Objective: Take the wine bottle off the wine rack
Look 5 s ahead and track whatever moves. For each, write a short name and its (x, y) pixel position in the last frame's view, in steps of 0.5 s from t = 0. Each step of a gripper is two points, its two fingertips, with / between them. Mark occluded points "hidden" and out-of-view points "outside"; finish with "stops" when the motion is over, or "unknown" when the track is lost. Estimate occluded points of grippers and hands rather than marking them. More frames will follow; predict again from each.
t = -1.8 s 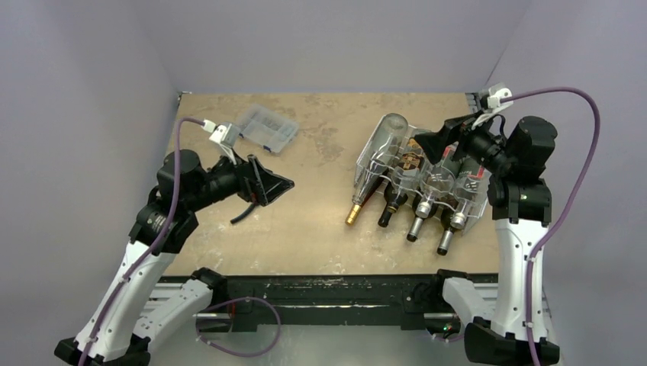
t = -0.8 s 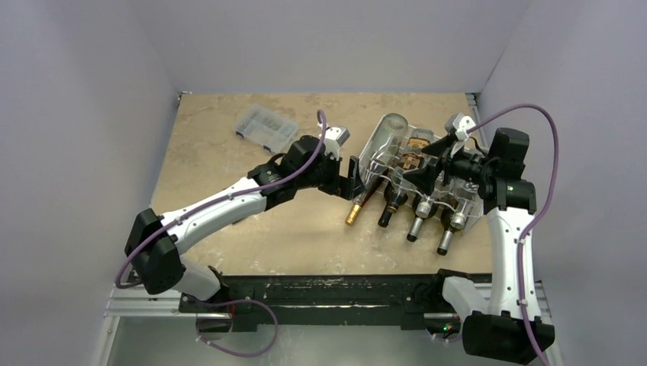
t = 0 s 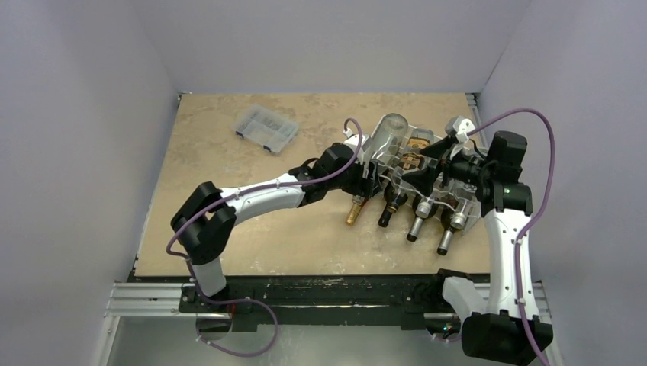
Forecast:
clear glass wine bottle: (381, 151) (381, 151) (381, 150) (377, 156) (373, 155) (356, 150) (332, 173) (309, 203) (307, 212) stops
robot's left gripper: (364, 182)/(382, 188) (367, 186)/(380, 190) (370, 185)/(379, 187) (363, 187)/(372, 190) (357, 188)/(365, 192) (345, 184)/(354, 188) (309, 201)/(317, 202) (300, 234)/(308, 232) (300, 240)/(308, 237) (302, 244)/(310, 240) (305, 243)/(312, 239)
robot's right gripper: (403, 174)/(420, 152) (403, 174)/(420, 150) (404, 174)/(420, 150) (404, 174)/(420, 150) (403, 177)/(420, 152) (402, 167)/(416, 138) (369, 176)/(365, 139) (329, 210)/(311, 179) (319, 228)/(299, 200) (317, 232)/(299, 206) (314, 232)/(299, 208)

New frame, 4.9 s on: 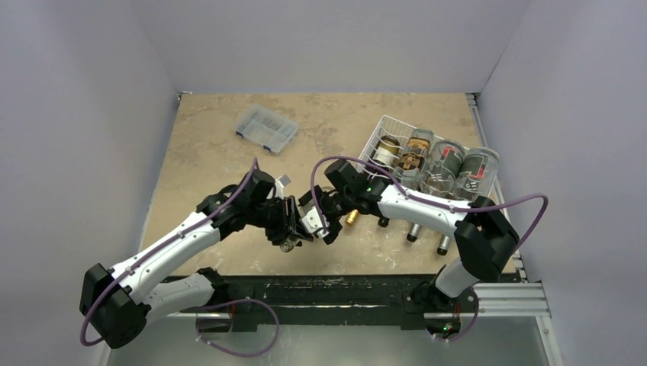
clear glass wine bottle: (308, 214) (309, 214) (310, 213) (314, 210) (318, 207) (319, 204) (320, 204) (319, 204) (319, 204) (315, 201) (304, 197)
robot's left gripper: (305, 243)/(312, 239) (303, 244)/(313, 238) (300, 234)/(319, 225) (294, 228)/(314, 224) (287, 205)/(303, 221) (291, 193)/(307, 220) (305, 186)/(321, 215) (305, 184)/(319, 207) (312, 194)/(316, 201) (309, 191)/(314, 198) (297, 178)/(304, 185)
robot's right gripper: (315, 232)/(299, 208) (314, 233)/(300, 209) (316, 230)/(303, 205) (319, 226)/(308, 200) (322, 222)/(312, 196) (323, 220)/(314, 194) (323, 220)/(313, 194) (322, 220)/(313, 195) (323, 220)/(313, 195) (321, 214)/(311, 185) (335, 200)/(326, 168)

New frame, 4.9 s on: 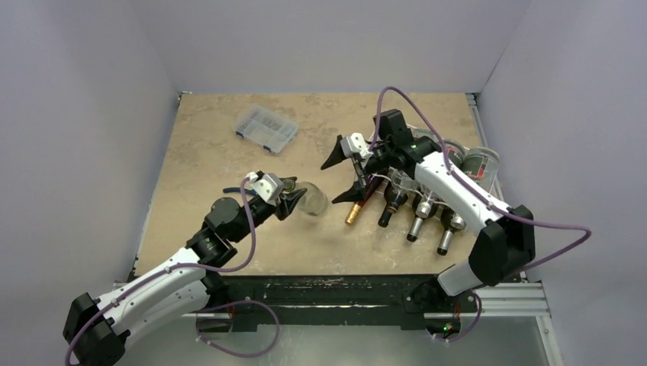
clear glass wine bottle: (306, 197) (286, 198) (278, 180) (255, 153) (231, 140) (215, 126) (207, 121) stops
robot's left gripper: (299, 181)/(306, 187) (285, 167)/(292, 172) (271, 147)/(279, 149) (243, 118)/(251, 119) (213, 104)/(222, 103) (198, 91)/(206, 90) (189, 89)/(197, 88) (187, 87)/(195, 86) (171, 72)/(197, 68) (157, 84)/(188, 73) (194, 141)/(220, 133)
robot's right gripper: (332, 201)/(321, 170) (362, 202)/(358, 168) (373, 202)/(372, 168) (374, 201)/(374, 168) (375, 201)/(375, 168) (375, 200)/(375, 168) (375, 200)/(376, 168) (376, 199)/(377, 168) (377, 198)/(378, 167) (379, 197)/(382, 166) (388, 197)/(394, 164)

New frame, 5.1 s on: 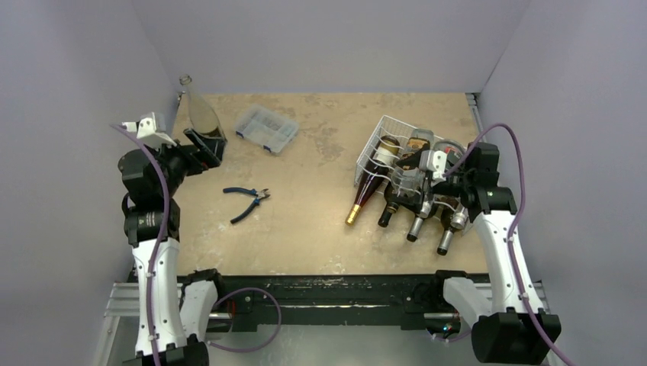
robot's left gripper: (199, 146)/(225, 139) (239, 171)/(262, 175) (247, 180)/(268, 186) (248, 182)/(269, 190) stops
robot's right gripper: (389, 197)/(396, 164) (398, 194)/(408, 163) (399, 192)/(411, 161) (399, 192)/(411, 161) (403, 186)/(414, 154) (412, 179)/(424, 146) (413, 179)/(425, 145) (411, 174)/(421, 141) (402, 194)/(398, 159) (397, 213)/(385, 183) (397, 210)/(384, 187)

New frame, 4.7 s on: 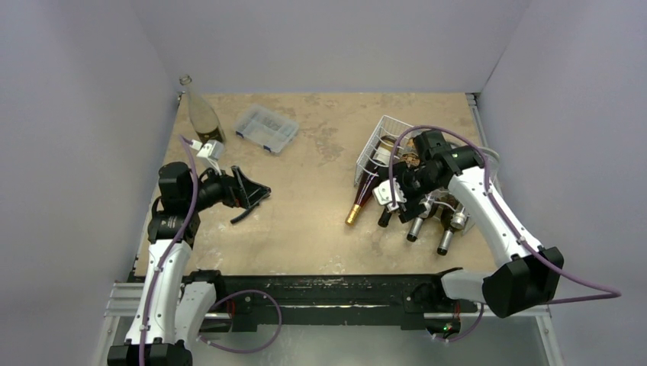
square clear bottle with black and gold label: (409, 165) (410, 165) (410, 165) (411, 165) (411, 163) (407, 157) (405, 152) (403, 148) (406, 144) (409, 141) (409, 138)
robot's right gripper: (397, 212)/(384, 184) (397, 209)/(385, 190) (397, 205)/(388, 192) (394, 202)/(387, 192) (389, 196)/(382, 188) (373, 187)/(368, 179) (368, 168)/(366, 158) (371, 151)/(371, 141) (379, 136)/(380, 126) (384, 127)/(386, 118) (386, 119)/(390, 109)

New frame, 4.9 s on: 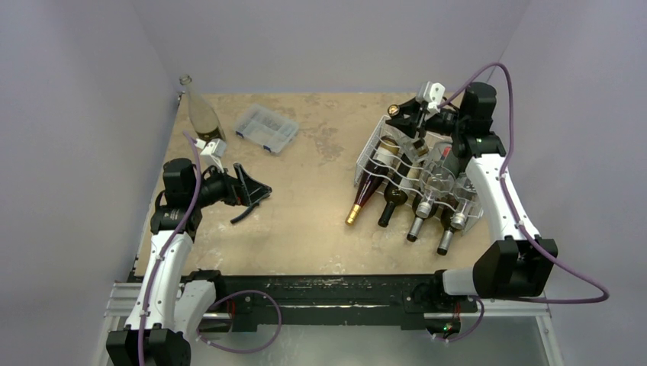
square clear bottle with black and gold label: (409, 138) (408, 138) (403, 133) (392, 139) (365, 165) (339, 187) (327, 190) (322, 193) (324, 194) stops
robot's right gripper: (386, 120)/(390, 110) (388, 116)/(392, 107) (390, 105)/(394, 96) (383, 107)/(386, 98) (351, 142)/(351, 133) (323, 161)/(322, 152) (306, 164)/(305, 156) (309, 174)/(308, 165) (309, 176)/(309, 165) (311, 177)/(311, 151) (324, 183)/(322, 150)

